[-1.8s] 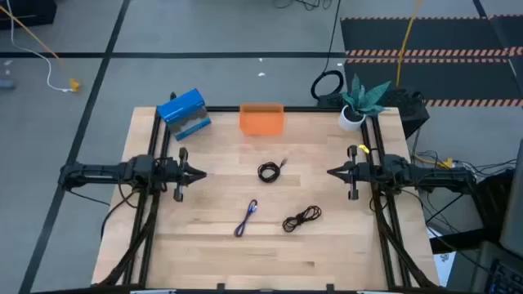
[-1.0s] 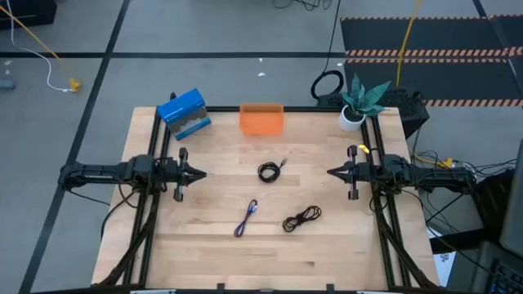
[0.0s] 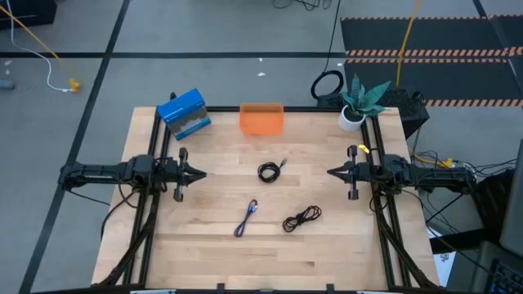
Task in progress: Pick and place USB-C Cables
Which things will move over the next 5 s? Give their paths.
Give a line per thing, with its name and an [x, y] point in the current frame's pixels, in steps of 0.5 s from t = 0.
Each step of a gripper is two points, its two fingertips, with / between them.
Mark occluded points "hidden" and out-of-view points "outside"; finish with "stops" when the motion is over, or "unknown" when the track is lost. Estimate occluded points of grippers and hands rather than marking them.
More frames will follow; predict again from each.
robot's left gripper: [207, 175]/[207, 177] [207, 175]/[207, 177] [207, 175]/[207, 177] [207, 175]/[207, 177] [207, 175]/[207, 177] [207, 175]/[207, 177] [207, 175]/[207, 177] [207, 175]/[206, 177] [198, 165]/[198, 167] [182, 146]/[181, 148] [170, 125]/[170, 128]
robot's right gripper: [326, 174]/[326, 174] [326, 174]/[326, 174] [326, 173]/[326, 173] [336, 163]/[336, 163] [346, 149]/[346, 149] [351, 132]/[351, 132] [347, 126]/[347, 126] [342, 129]/[342, 129] [335, 131]/[335, 131] stops

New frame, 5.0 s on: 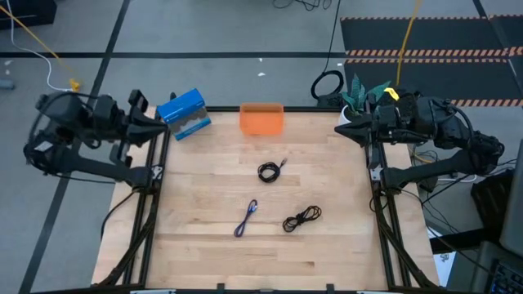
robot's left gripper: [170, 125]/[170, 128] [176, 125]/[175, 128] [184, 128]/[184, 130] [201, 135]/[200, 137] [217, 154]/[217, 156] [226, 172]/[226, 175] [222, 176]/[223, 179] [227, 181]/[228, 183] [239, 194]/[240, 196] [249, 203]/[250, 205] [249, 210]/[250, 212]
robot's right gripper: [335, 129]/[335, 129] [335, 129]/[335, 129] [335, 129]/[335, 129] [323, 139]/[323, 139] [311, 155]/[311, 155] [310, 159]/[310, 159] [309, 170]/[309, 170] [306, 186]/[306, 186] stops

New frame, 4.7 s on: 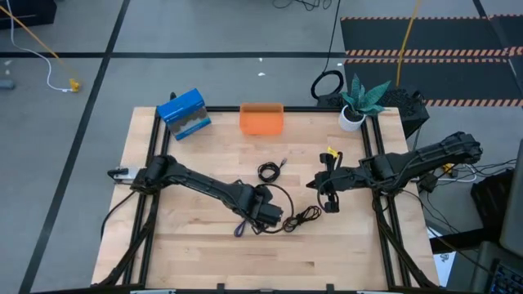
blue folded cable: [246, 218] [246, 218] [246, 218] [246, 218] [246, 218] [246, 218] [246, 217] [243, 213] [221, 203] [205, 188] [195, 174]
robot's left gripper: [251, 206]/[252, 208] [247, 212]/[250, 215] [241, 215]/[247, 220] [244, 217]/[249, 222] [244, 216]/[249, 222] [248, 218]/[248, 219] [248, 219]/[248, 220] [245, 216]/[246, 217] [220, 204]/[221, 205] [198, 189]/[199, 190] [190, 177]/[190, 178]
robot's right gripper: [306, 185]/[306, 185] [306, 185]/[306, 185] [306, 185]/[306, 185] [304, 185]/[304, 185] [304, 185]/[304, 185] [306, 193]/[306, 193] [310, 204]/[310, 204] stops

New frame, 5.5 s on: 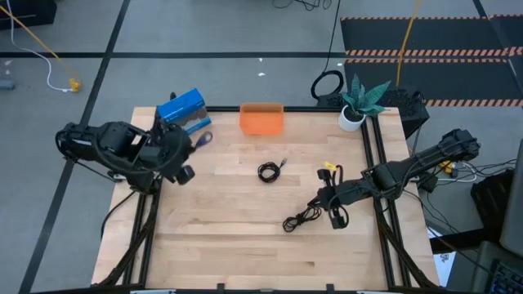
blue folded cable: [195, 149] [194, 131] [212, 142] [238, 121] [254, 95] [262, 93] [263, 104] [261, 114] [262, 119] stops
robot's left gripper: [194, 148]/[195, 150] [197, 129]/[198, 131] [217, 138]/[218, 139] [244, 118]/[245, 119] [257, 89]/[258, 90] [263, 90]/[264, 91] [263, 108]/[264, 109] [262, 114]/[262, 114] [261, 118]/[261, 119] [260, 117]/[261, 119] [262, 109]/[263, 111]
robot's right gripper: [307, 204]/[307, 204] [303, 183]/[303, 183] [299, 182]/[299, 182] [299, 182]/[299, 182] [301, 183]/[301, 183] [300, 177]/[300, 177] stops

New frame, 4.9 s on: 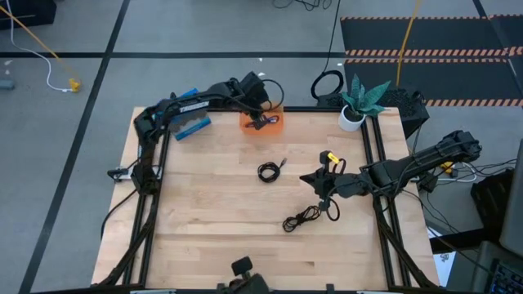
robot's left gripper: [263, 110]/[264, 112] [254, 121]/[254, 124] [240, 152]/[241, 155] [240, 161]/[240, 164] stops
robot's right gripper: [300, 176]/[300, 176] [298, 173]/[298, 173] [302, 167]/[302, 167] [304, 164]/[304, 164] [308, 175]/[308, 175] [306, 182]/[306, 182] [306, 192]/[306, 190] [310, 217]/[309, 208] [310, 225]/[308, 215] [313, 224]/[311, 215] [314, 224]/[312, 215]

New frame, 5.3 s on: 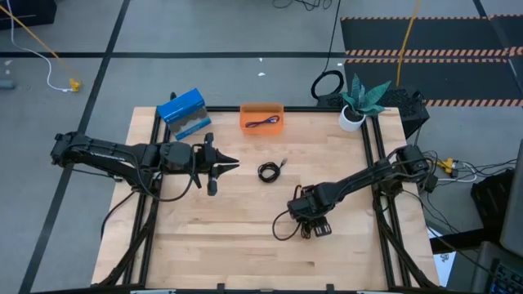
black bundled cable: [309, 220] [310, 220] [309, 220] [306, 222] [306, 223] [307, 223] [304, 223] [301, 220] [299, 204] [302, 180] [305, 166]
robot's right gripper: [313, 221]/[311, 212] [311, 222]/[307, 213] [306, 222]/[303, 213] [306, 224]/[304, 216] [304, 221]/[302, 213] [304, 221]/[301, 213] [303, 219]/[303, 218] [303, 218]/[303, 218] [302, 204]/[302, 204] [308, 181]/[308, 180] [316, 167]/[316, 166]

